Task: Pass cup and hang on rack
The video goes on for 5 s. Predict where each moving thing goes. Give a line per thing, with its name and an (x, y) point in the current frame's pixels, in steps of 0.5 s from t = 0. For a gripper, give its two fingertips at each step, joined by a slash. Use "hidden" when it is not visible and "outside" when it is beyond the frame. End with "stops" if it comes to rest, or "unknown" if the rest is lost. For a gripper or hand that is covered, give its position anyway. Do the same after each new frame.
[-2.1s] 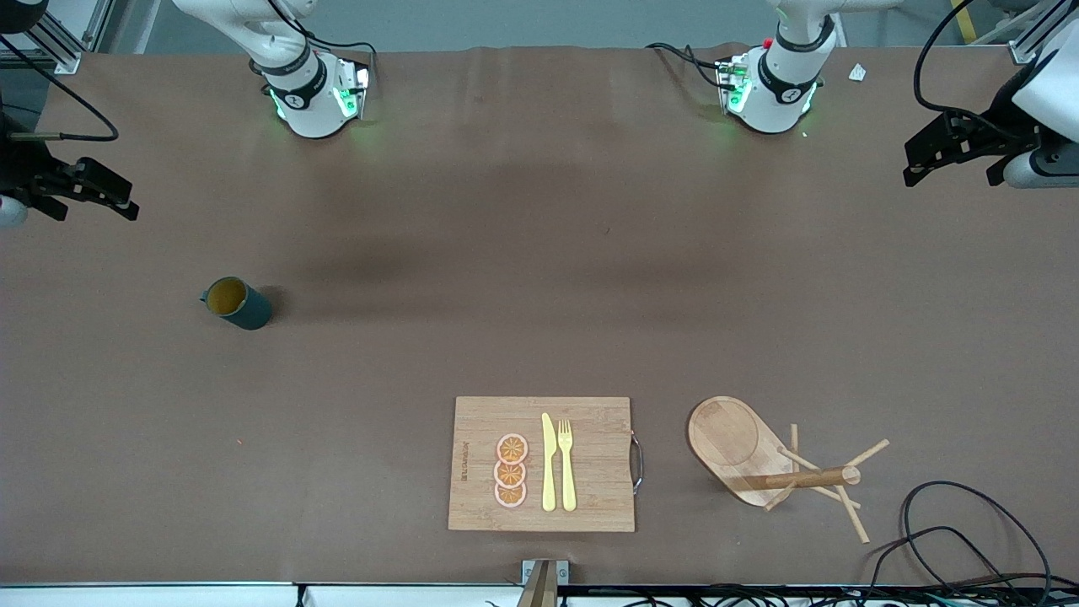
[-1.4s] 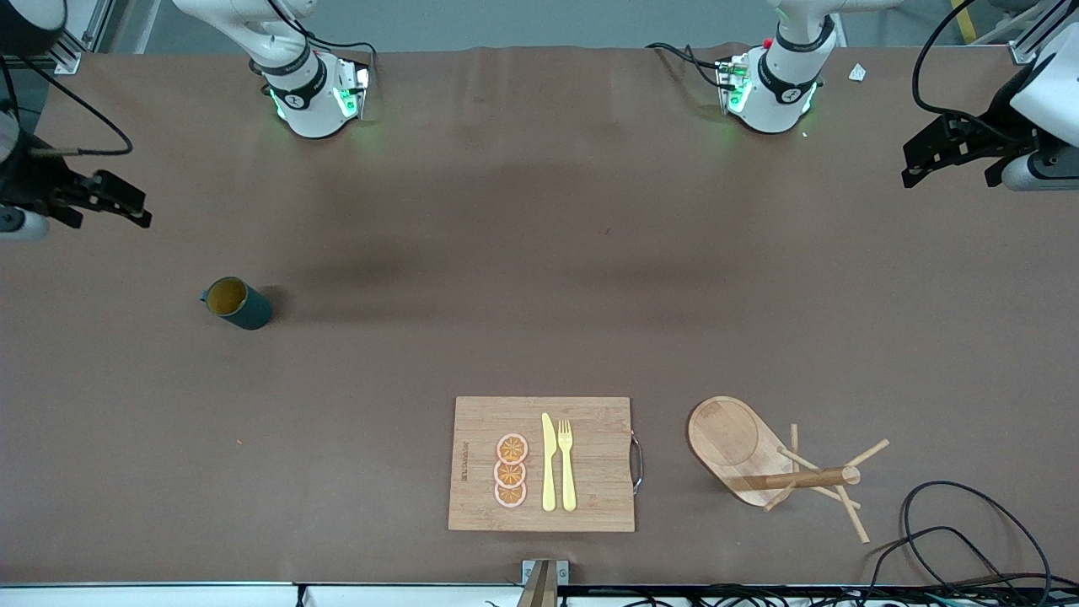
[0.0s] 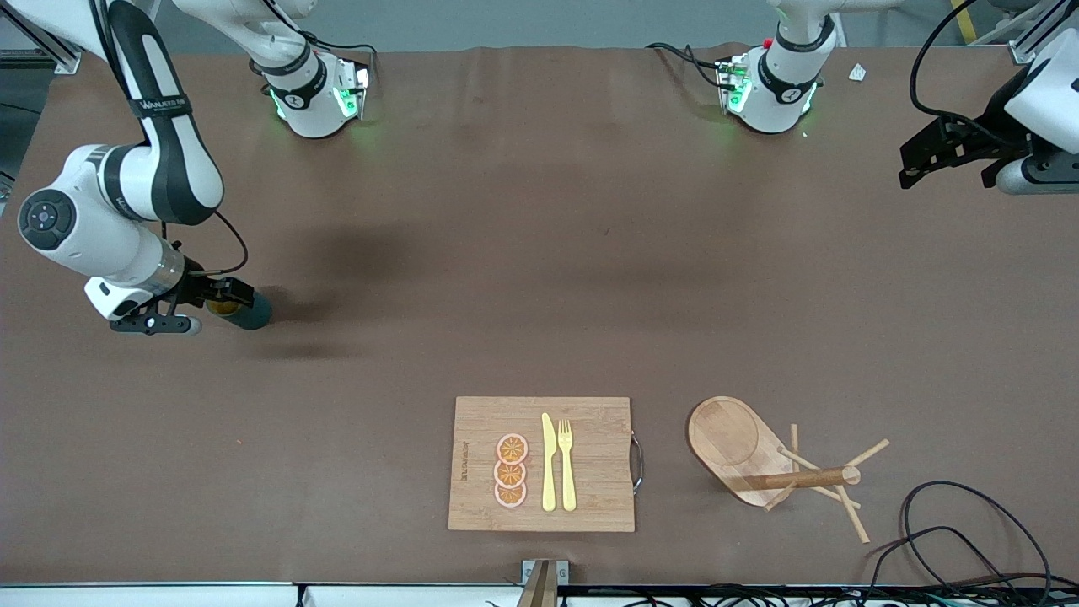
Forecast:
dark teal mug: (238, 303) (238, 303) (238, 303) (238, 303) (252, 299) (292, 285) (399, 251) (505, 220) (540, 252) (546, 279) (545, 280)
robot's left gripper: (903, 184)/(979, 182) (902, 185)/(977, 184) (903, 187)/(978, 186) (901, 190)/(977, 188) (894, 191)/(969, 190) (885, 193)/(960, 194) (884, 193)/(958, 194) (881, 195)/(955, 196) (875, 203)/(947, 204) (862, 204)/(934, 207) (855, 203)/(927, 207)
robot's right gripper: (201, 302)/(247, 303) (216, 294)/(261, 295) (230, 295)/(269, 296) (247, 302)/(264, 302) (256, 299)/(258, 299) (310, 279)/(312, 279) (415, 242)/(418, 242) (521, 214)/(523, 214) (560, 253)/(562, 254) (558, 279)/(560, 280) (556, 286)/(558, 286)

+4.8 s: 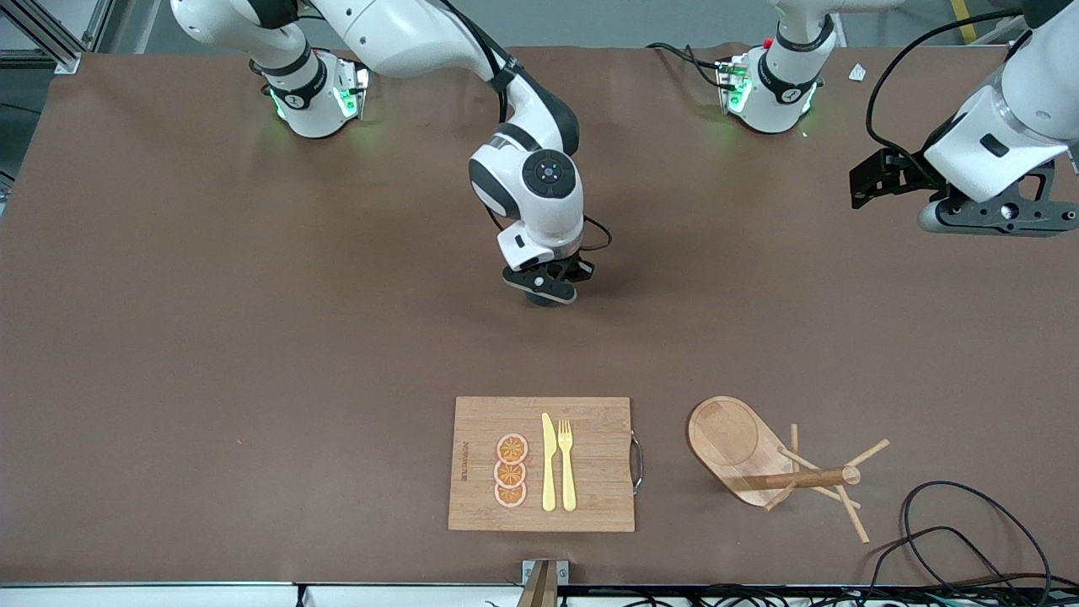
robot's left gripper: (855, 203)/(927, 207) (855, 203)/(927, 207) (856, 206)/(928, 209) (856, 208)/(928, 211) (813, 202)/(885, 202) (742, 198)/(812, 194) (610, 216)/(671, 202) (521, 253)/(567, 230) (501, 261)/(537, 237) (503, 270)/(531, 248) (518, 278)/(536, 262)
robot's right gripper: (558, 281)/(560, 282) (555, 288)/(557, 289) (556, 286)/(558, 287) (563, 267)/(586, 285) (527, 231)/(569, 259) (338, 272)/(394, 281) (178, 258)/(240, 253) (93, 219)/(155, 214) (86, 220)/(149, 215) (82, 211)/(148, 208) (53, 210)/(123, 208)

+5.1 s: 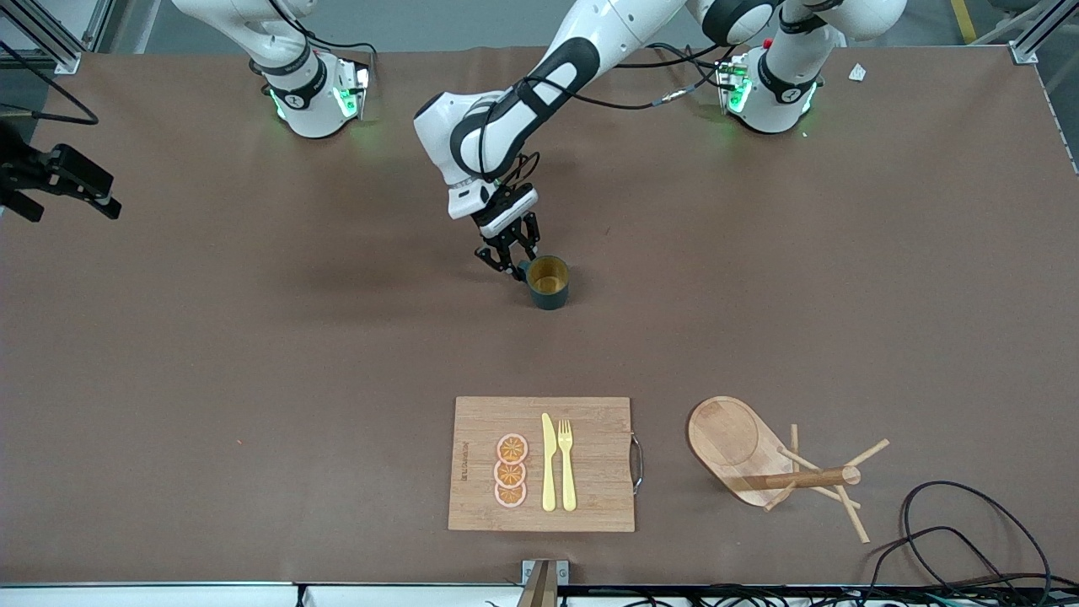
dark teal mug: (546, 282) (544, 286) (570, 300) (620, 328) (668, 371) (701, 405) (723, 431) (740, 438) (747, 437) (757, 441) (776, 447)
robot's left gripper: (519, 277)/(535, 264) (517, 275)/(525, 270) (533, 288)/(542, 281) (597, 313)/(606, 304) (648, 363)/(653, 352) (704, 400)/(705, 387) (734, 429)/(733, 417) (754, 438)/(752, 426) (766, 435)/(764, 423) (777, 439)/(774, 427) (800, 445)/(796, 433)

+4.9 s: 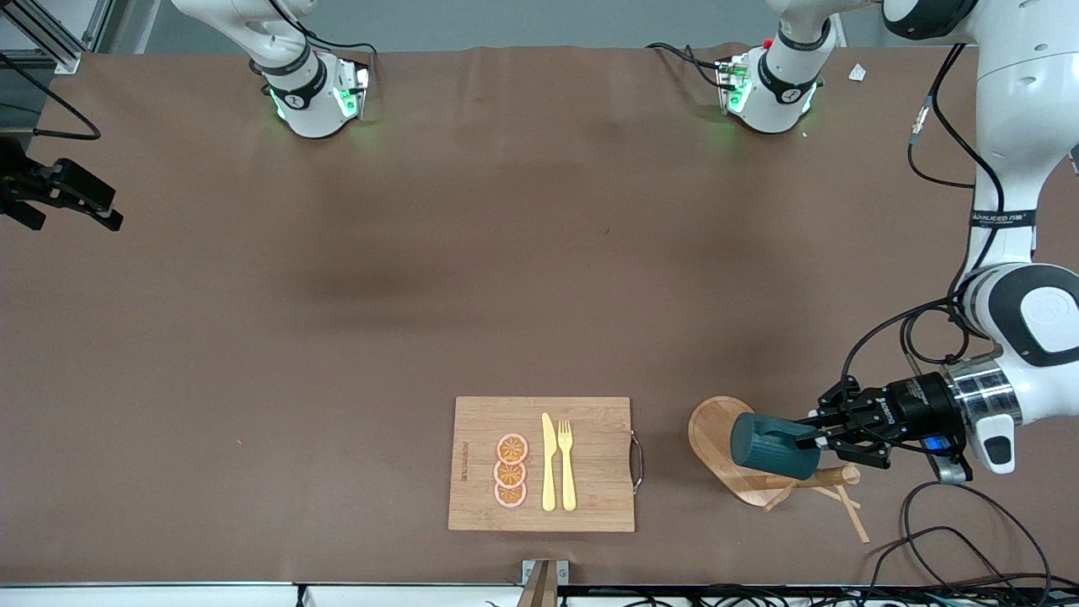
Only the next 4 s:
robot's left gripper: (797, 444)/(793, 432) (801, 447)/(797, 435) (805, 449)/(801, 437) (805, 450)/(801, 438) (810, 456)/(803, 438) (847, 477)/(822, 424) (799, 388)/(829, 356) (867, 298)/(933, 287) (915, 194)/(989, 190)

